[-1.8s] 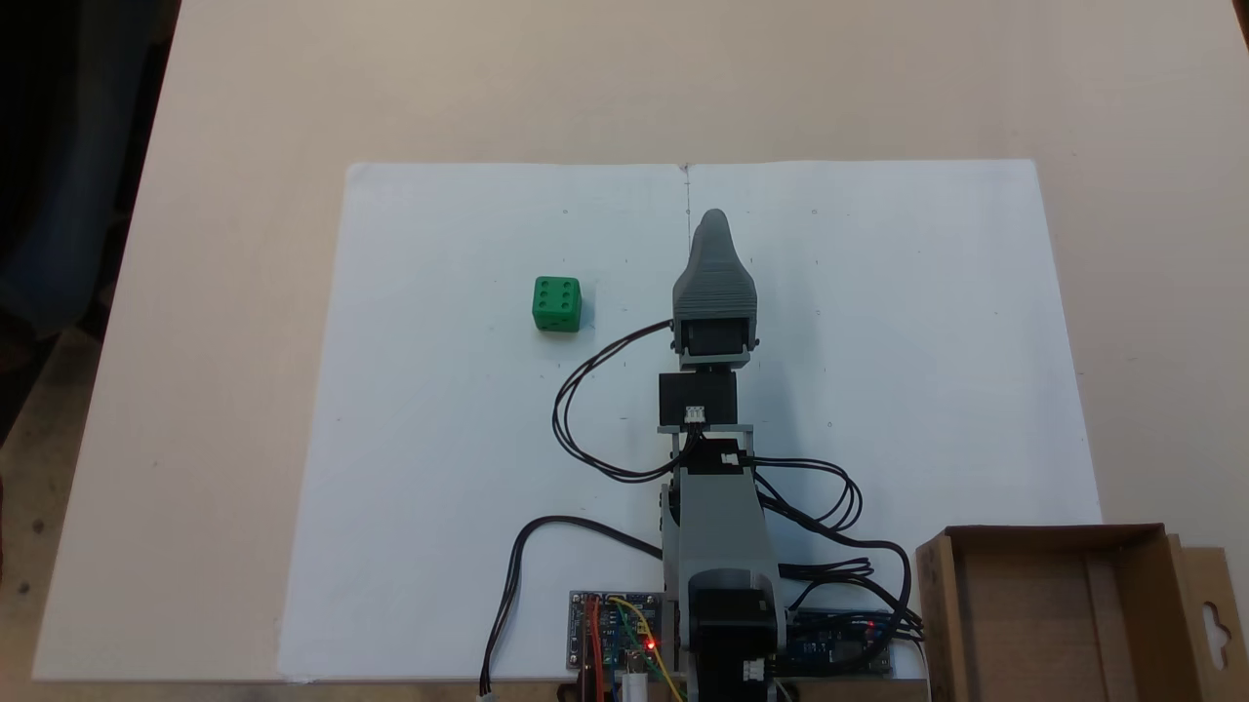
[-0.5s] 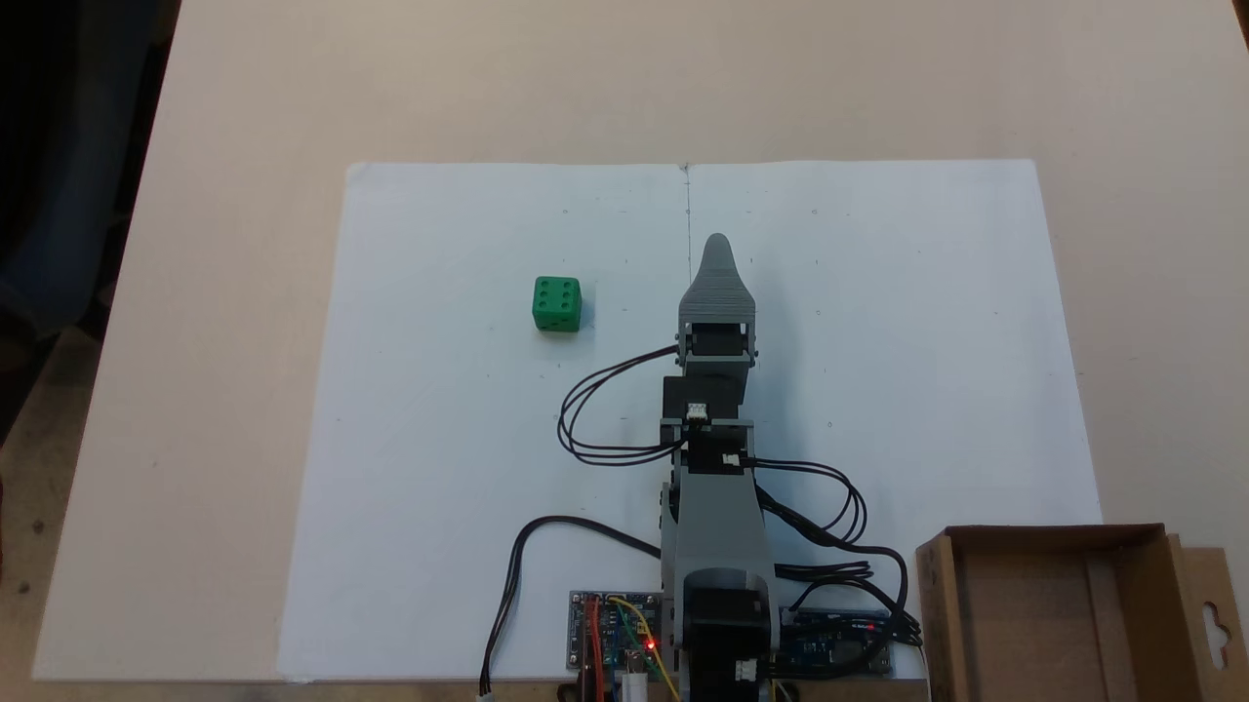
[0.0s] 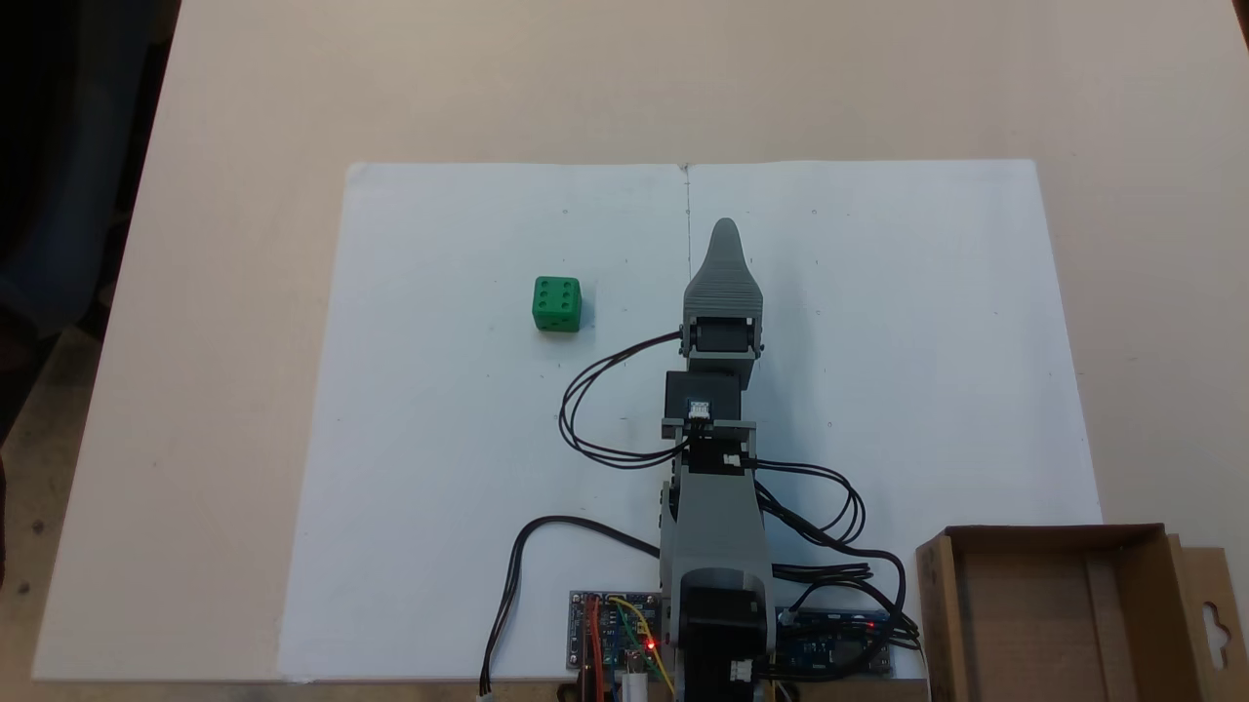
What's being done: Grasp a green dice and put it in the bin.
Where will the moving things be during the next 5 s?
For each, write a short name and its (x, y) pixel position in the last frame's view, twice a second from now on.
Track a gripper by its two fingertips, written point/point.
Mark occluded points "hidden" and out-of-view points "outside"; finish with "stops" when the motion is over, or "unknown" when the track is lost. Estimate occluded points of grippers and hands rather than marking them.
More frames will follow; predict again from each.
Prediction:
gripper: (730, 224)/(722, 237) (733, 212)/(724, 226) (735, 107)/(725, 160) (682, 97)/(688, 170) (578, 175)/(619, 237) (528, 181)/(579, 231) (508, 190)/(564, 231) (486, 210)/(544, 245) (461, 221)/(521, 249) (463, 236)/(522, 262) (455, 246)/(514, 270)

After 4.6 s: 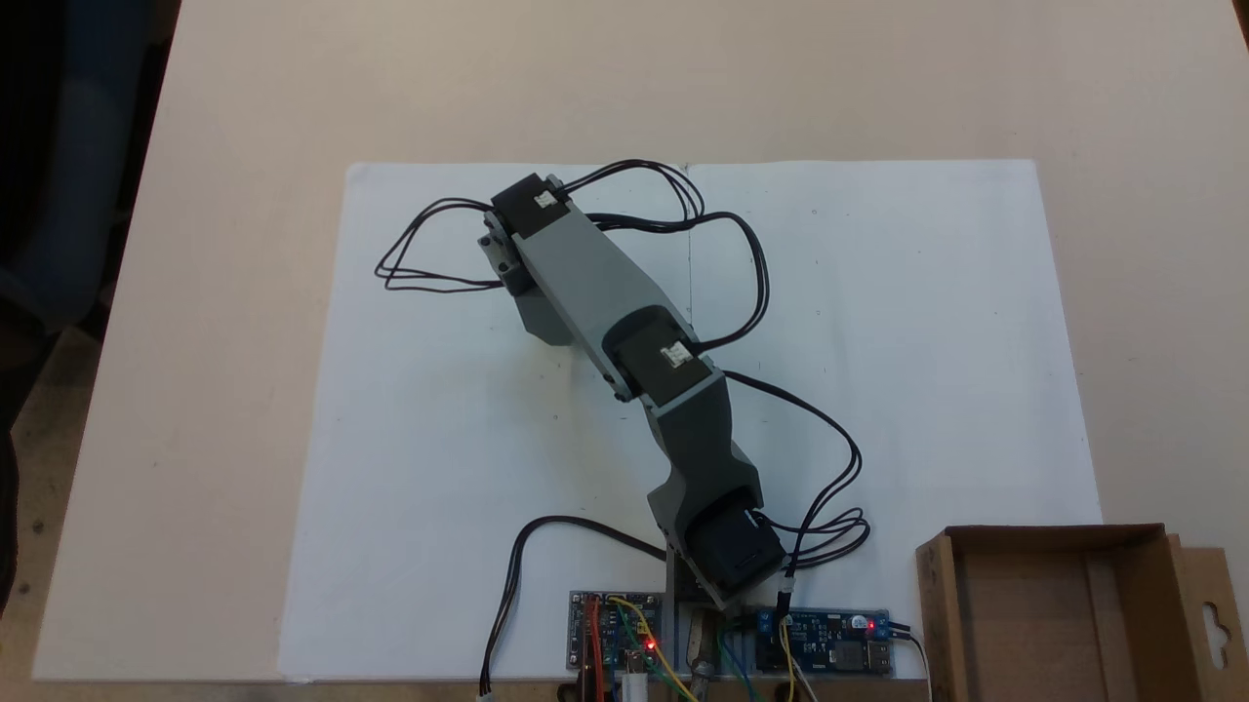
gripper: (462, 239)/(521, 265) (456, 246)/(515, 269) (459, 248)/(518, 269) (460, 249)/(517, 269) (465, 255)/(519, 274) (467, 257)/(519, 274) (492, 266)/(522, 277) (598, 164)/(625, 186) (886, 119)/(885, 159) (1176, 348)/(1131, 370) outside/(1221, 564)

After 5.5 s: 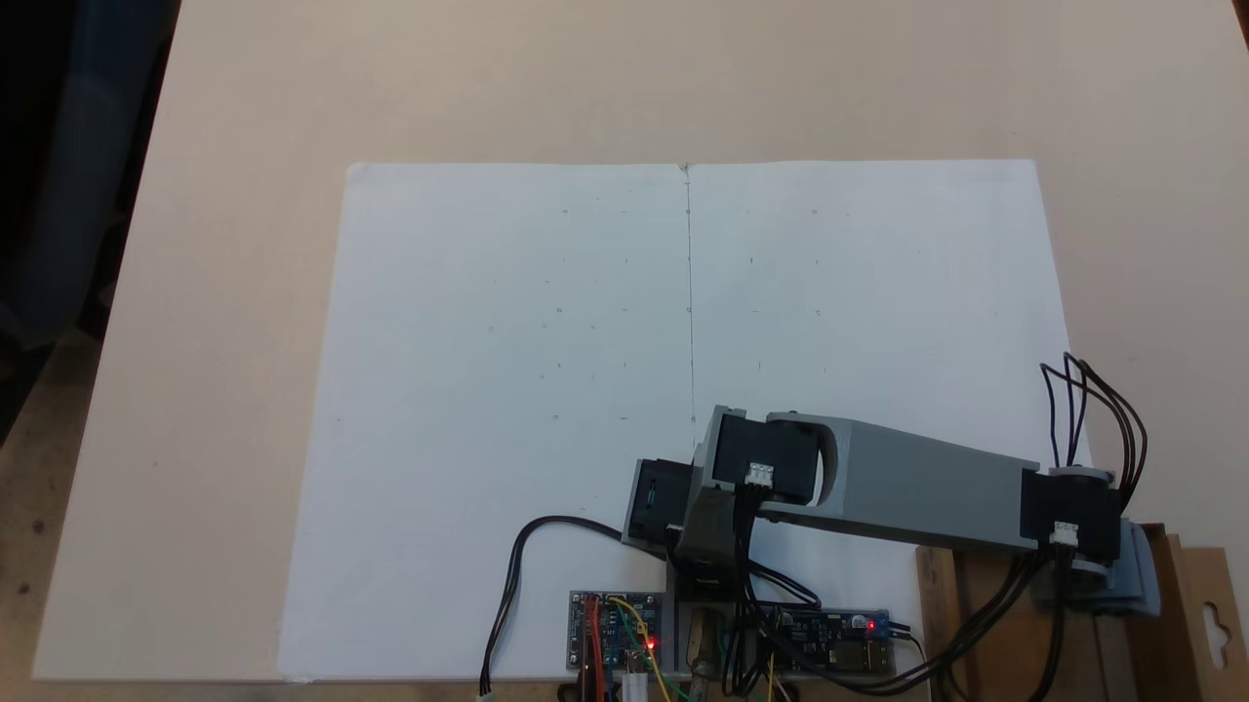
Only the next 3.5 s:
gripper: outside/(1223, 600) outside/(1224, 597) outside outside/(969, 77) (732, 42)/(729, 109) (721, 166)/(718, 215) (725, 223)/(717, 259) (727, 223)/(719, 241)

